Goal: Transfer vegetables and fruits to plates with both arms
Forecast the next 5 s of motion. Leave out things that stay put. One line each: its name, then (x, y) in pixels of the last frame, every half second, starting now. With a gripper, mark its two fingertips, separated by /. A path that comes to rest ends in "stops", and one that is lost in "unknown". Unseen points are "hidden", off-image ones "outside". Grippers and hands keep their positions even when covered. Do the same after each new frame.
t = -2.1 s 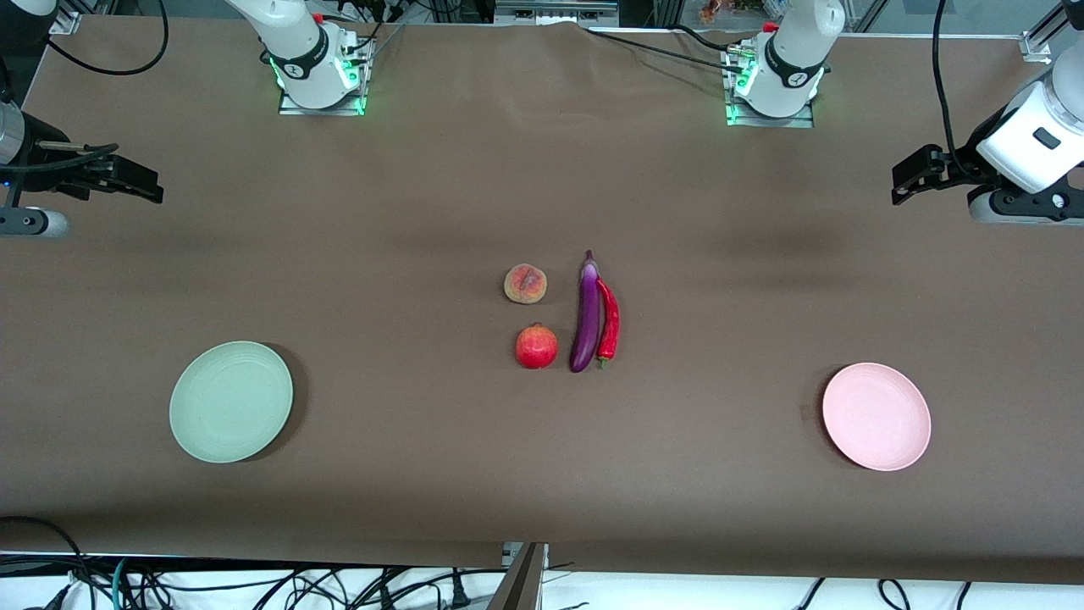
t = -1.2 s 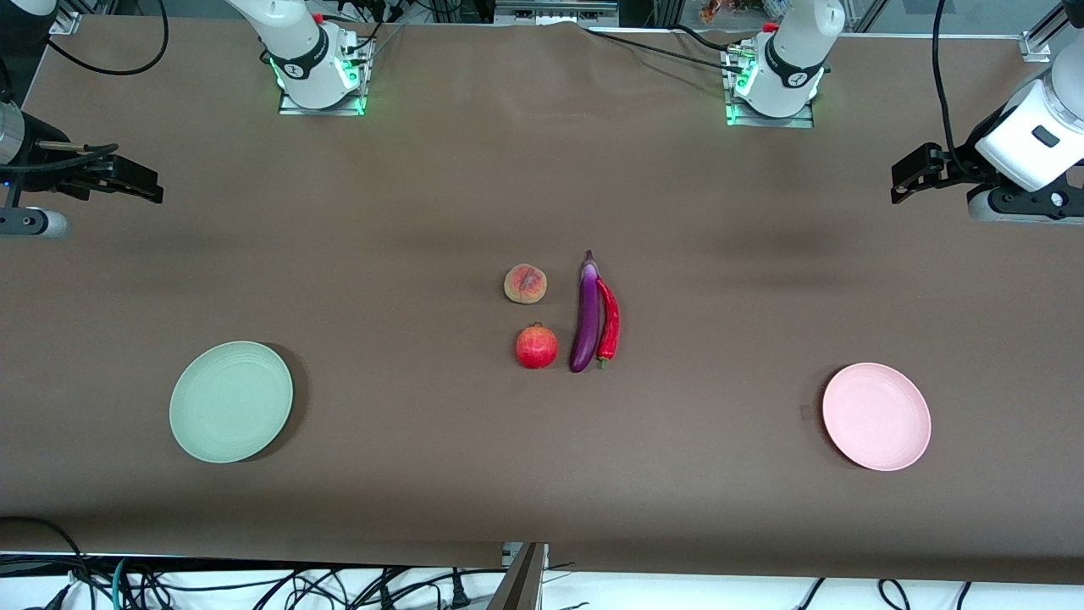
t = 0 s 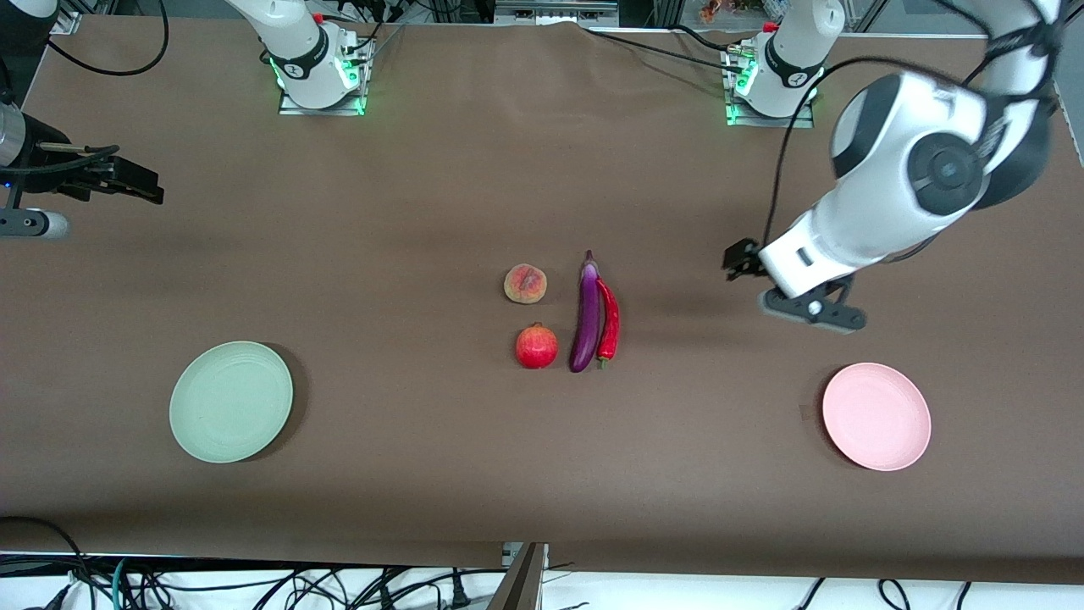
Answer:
red chili pepper: (608, 322) (608, 322) (608, 322) (608, 322) (608, 322) (608, 322) (628, 319) (754, 327) (881, 362) (894, 404) (896, 412)
robot's left gripper: (731, 275)/(787, 289) (625, 307)/(672, 324) (606, 312)/(648, 326) (609, 313)/(634, 321) (602, 312)/(626, 320) (606, 317)/(625, 323) (628, 313)/(638, 316) (753, 320)/(765, 324) (913, 350)/(925, 354) (889, 400)/(901, 403) (891, 408)/(902, 411)
robot's right gripper: (91, 195)/(158, 198) (111, 209)/(175, 211) (126, 223)/(188, 224) (210, 285)/(268, 282) (363, 335)/(413, 339) (452, 345)/(498, 349) (498, 315)/(544, 318) (496, 295)/(540, 300) (499, 288)/(543, 292) stops

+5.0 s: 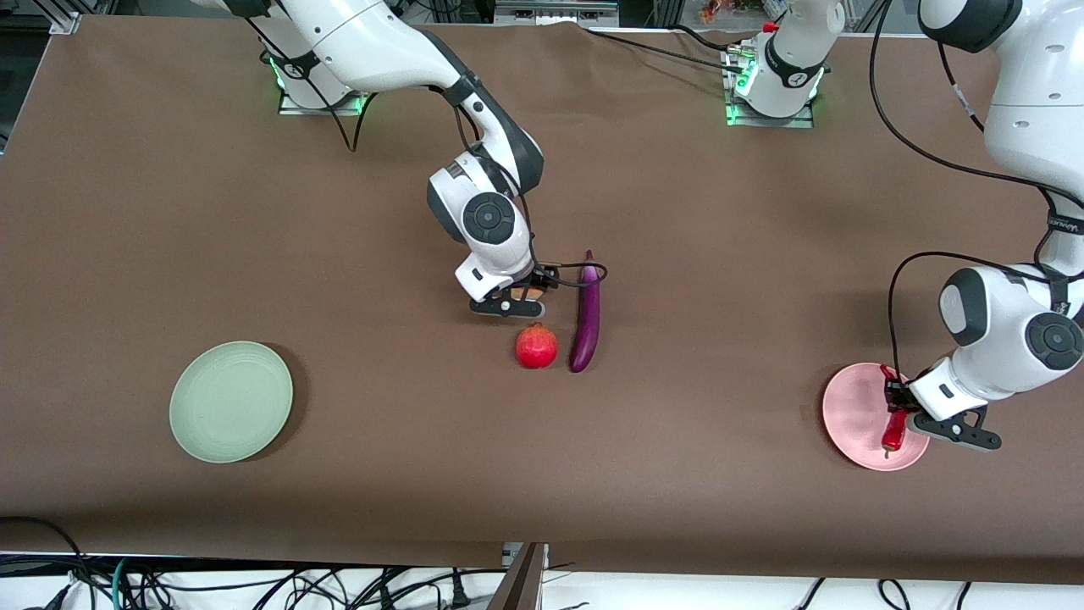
peach: (525, 283) (433, 314) (278, 355) (232, 383) (233, 391) stops
purple eggplant: (586, 313) (586, 313) (586, 313) (586, 313) (586, 313) (587, 314) (604, 319) (717, 347) (829, 374) (875, 398) (879, 401)
robot's left gripper: (891, 408)/(902, 411) (887, 412)/(921, 421) (857, 372)/(909, 390) (724, 309)/(769, 337) (603, 296)/(647, 317) (569, 302)/(610, 318) (585, 312)/(604, 319) (656, 323)/(674, 326) (831, 371)/(851, 374) (862, 391)/(881, 394) (870, 400)/(891, 404)
robot's right gripper: (504, 286)/(542, 289) (410, 315)/(453, 316) (225, 365)/(270, 355) (208, 393)/(252, 383) (206, 396)/(255, 387) (231, 403)/(281, 392) (325, 389)/(371, 385) (429, 374)/(472, 374) (498, 359)/(541, 359) (509, 351)/(552, 350) (510, 354)/(553, 353)

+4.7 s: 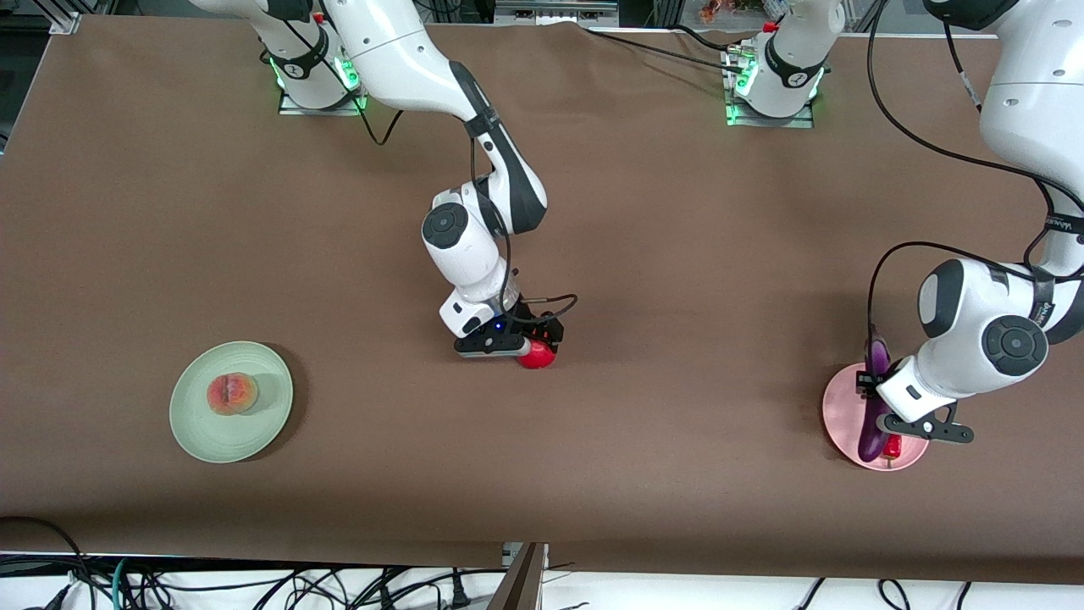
peach: (232, 393) (232, 393) (232, 393) (232, 393) hidden hidden hidden (219, 361) stops
red pomegranate: (535, 346) (535, 346) (449, 364) (360, 383) (276, 391) (258, 392) (258, 393) (251, 388) stops
robot's left gripper: (864, 394)/(883, 397) (863, 398)/(897, 404) (867, 398)/(918, 407) (895, 352)/(958, 362) (937, 298)/(1008, 308) (931, 237)/(1001, 241) (913, 223)/(980, 223) (913, 213)/(980, 211) (905, 210)/(972, 209) stops
robot's right gripper: (510, 352)/(553, 351) (514, 356)/(552, 355) (504, 365)/(541, 364) (372, 390)/(414, 386) (235, 407)/(276, 392) (240, 405)/(280, 389) (238, 404)/(277, 389) (229, 409)/(277, 391) (208, 361)/(259, 348) (162, 292)/(226, 285) (129, 217)/(197, 210)

